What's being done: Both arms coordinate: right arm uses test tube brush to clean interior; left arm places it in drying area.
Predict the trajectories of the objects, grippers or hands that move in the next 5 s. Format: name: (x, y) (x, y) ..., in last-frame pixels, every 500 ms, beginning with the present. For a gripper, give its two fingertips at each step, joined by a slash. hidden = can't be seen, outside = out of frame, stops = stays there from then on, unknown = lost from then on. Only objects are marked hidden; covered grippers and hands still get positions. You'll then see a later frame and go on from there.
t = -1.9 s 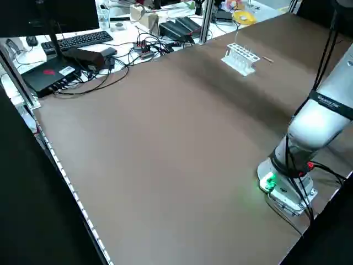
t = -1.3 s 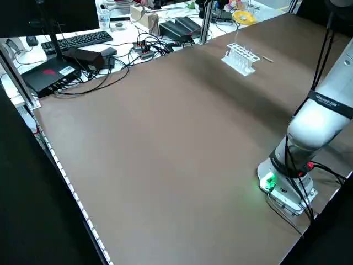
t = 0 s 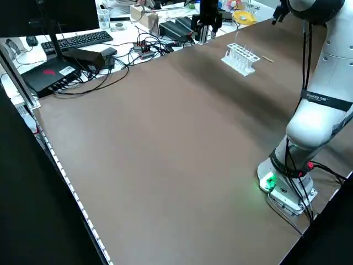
thin test tube brush: (265, 57) (265, 57) (265, 57) (265, 57) (265, 57) (267, 55) (272, 51) (275, 47) (273, 42) (267, 36) (259, 29)
left gripper: (197, 39)/(213, 38) (199, 39)/(215, 37) (200, 38)/(216, 36) (201, 39)/(217, 37) (201, 39)/(217, 37) (201, 39)/(217, 37) (201, 39)/(217, 37) (201, 38)/(217, 37) (202, 37)/(218, 36) (201, 34)/(217, 32) (200, 28)/(216, 26)
right gripper: (273, 24)/(280, 22) (264, 38)/(270, 36) (256, 51)/(261, 48) (254, 54)/(258, 51) (254, 54)/(257, 53) (256, 53)/(259, 52) (260, 50)/(262, 49) (263, 47)/(265, 47) (262, 42)/(264, 42) (259, 33)/(261, 33) (254, 21)/(256, 21)

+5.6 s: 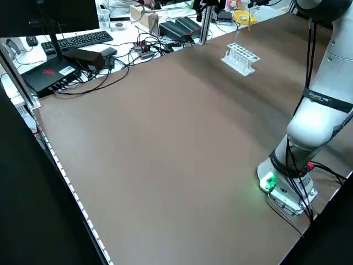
thin test tube brush: (249, 20) (247, 20) (245, 19) (243, 19) stops

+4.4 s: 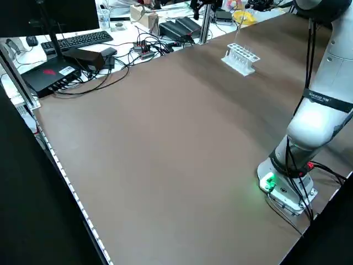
thin test tube brush: (243, 20) (242, 21) (242, 22) (241, 24) (240, 26) (240, 28) (239, 29) (239, 30) (238, 31) (239, 29) (239, 27)
right gripper: (245, 6)/(247, 8) (245, 8)/(246, 10) (244, 10)/(245, 12) (244, 12)/(245, 14) (243, 15)/(244, 16) (242, 17)/(243, 19) (242, 19)/(243, 20) (241, 20)/(243, 21) (241, 21)/(242, 23) (241, 18)/(243, 20) (242, 17)/(243, 19)

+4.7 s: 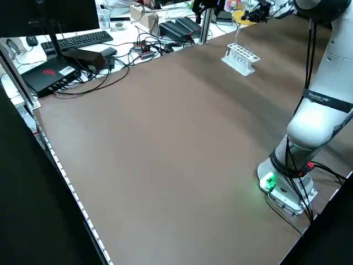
right gripper: (242, 17)/(243, 19) (242, 17)/(243, 19) (242, 17)/(243, 18) (243, 16)/(244, 18) (243, 15)/(244, 16) (243, 13)/(244, 15) (243, 12)/(244, 14) (243, 12)/(244, 13) stops

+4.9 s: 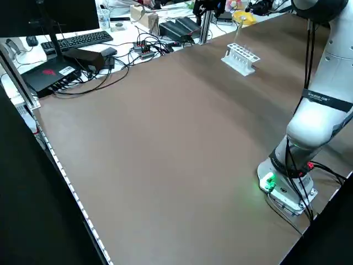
thin test tube brush: (242, 21) (241, 23) (240, 26) (240, 25) (240, 24) (240, 22) (239, 25) (238, 28) (238, 29) (238, 27) (239, 24)
left gripper: (199, 25)/(216, 20) (199, 26)/(216, 20) (199, 26)/(216, 20) (198, 26)/(215, 21) (198, 26)/(215, 21) (197, 26)/(215, 21) (198, 28)/(214, 24) (198, 29)/(213, 26) (198, 30)/(213, 27) stops
right gripper: (245, 9)/(246, 11) (244, 12)/(245, 14) (242, 15)/(243, 17) (242, 15)/(243, 16) (242, 13)/(243, 15) (243, 10)/(244, 12) (242, 14)/(243, 15) (241, 18)/(242, 20) (240, 18)/(241, 20) (240, 16)/(241, 18) (241, 12)/(242, 14)

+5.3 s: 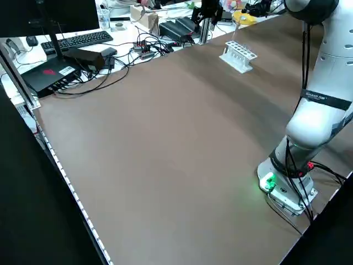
thin test tube brush: (239, 22) (239, 22) (242, 21) (246, 20) (249, 19) (252, 34) (255, 49) (257, 63) (257, 67) (256, 71) (256, 73)
right gripper: (242, 10)/(243, 12) (242, 10)/(243, 12) (244, 9)/(245, 11) (247, 8)/(248, 9) (249, 6)/(251, 7) (253, 22)/(255, 23) (257, 37)/(258, 38) (260, 52)/(262, 53) (260, 56)/(262, 57) (260, 60)/(262, 62) (260, 63)/(261, 64)

